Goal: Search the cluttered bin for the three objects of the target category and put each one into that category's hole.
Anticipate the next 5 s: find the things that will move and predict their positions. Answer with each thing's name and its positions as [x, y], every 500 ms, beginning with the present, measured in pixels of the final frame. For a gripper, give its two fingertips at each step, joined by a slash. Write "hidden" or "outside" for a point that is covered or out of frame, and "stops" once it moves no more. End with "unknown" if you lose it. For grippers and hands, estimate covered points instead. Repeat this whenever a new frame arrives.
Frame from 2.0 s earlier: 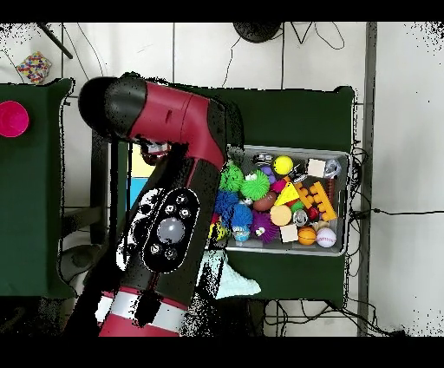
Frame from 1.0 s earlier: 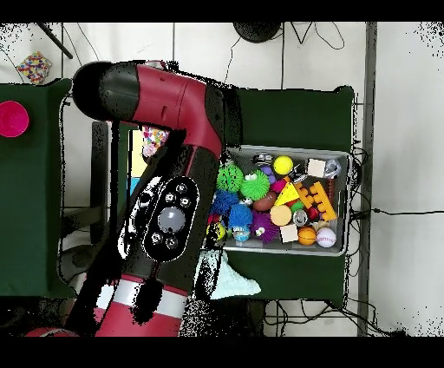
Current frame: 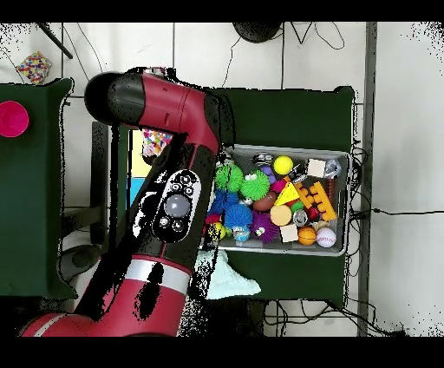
polka-dot beanbag: [157, 140] [157, 140] [157, 140] [158, 140] [161, 142] [163, 146] [163, 151] [163, 151] [163, 154] [163, 157] [162, 154]
gripper: [167, 89]/[167, 89] [170, 98]/[170, 98] [178, 115]/[178, 115] [168, 117]/[168, 117] [161, 117]/[161, 117] [160, 130]/[160, 130] [163, 138]/[163, 138] [162, 140]/[162, 140] [162, 140]/[162, 140] [150, 165]/[150, 165] [146, 165]/[146, 165]

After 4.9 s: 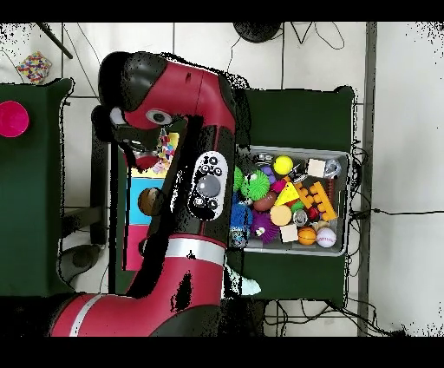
gripper: [144, 170]/[144, 170] [159, 129]/[159, 129] [176, 143]/[176, 143] [170, 150]/[170, 150] [169, 147]/[169, 147] [170, 138]/[170, 138] [162, 141]/[162, 141] [160, 149]/[160, 149] stops

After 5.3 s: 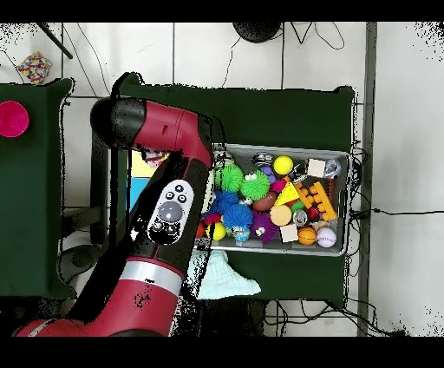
gripper: [161, 147]/[161, 147] [161, 147]/[161, 147] [161, 146]/[161, 146] [161, 146]/[161, 146] [161, 147]/[161, 147] [160, 163]/[160, 163] [160, 164]/[160, 164] [159, 158]/[159, 158] stops

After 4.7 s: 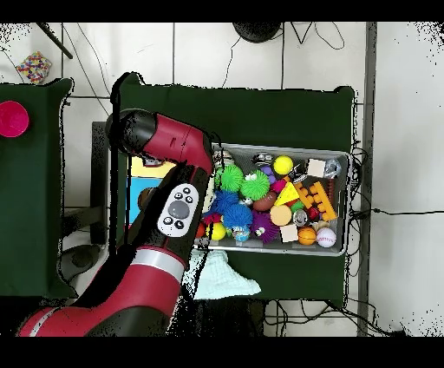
polka-dot beanbag: hidden hidden hidden hidden hidden [179, 124] [181, 124] hidden hidden hidden [187, 111]
gripper: [158, 156]/[158, 156] [158, 155]/[158, 155] [159, 155]/[159, 155] [162, 158]/[162, 158] [166, 145]/[166, 145] [169, 129]/[169, 129] [182, 130]/[182, 130] [176, 133]/[176, 133] [170, 160]/[171, 171] [190, 129]/[191, 146] [223, 75]/[227, 94]

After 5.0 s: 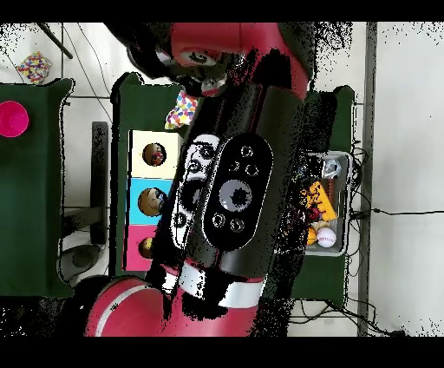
gripper: [223, 75]/[227, 94] [240, 27]/[244, 49] outside/[258, 1] outside outside outside outside outside outside [270, 4]/[288, 13] [244, 23]/[263, 32]

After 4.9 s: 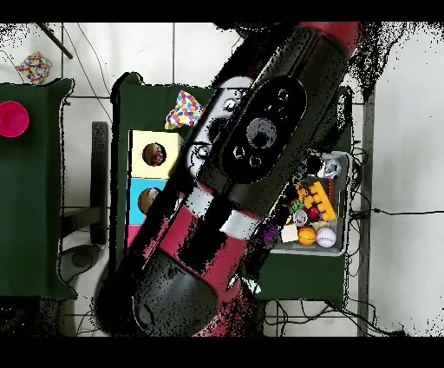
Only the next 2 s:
gripper: [258, 16]/[277, 24] [199, 45]/[217, 53] [176, 67]/[195, 75] [186, 86]/[205, 96] [195, 108]/[213, 118]

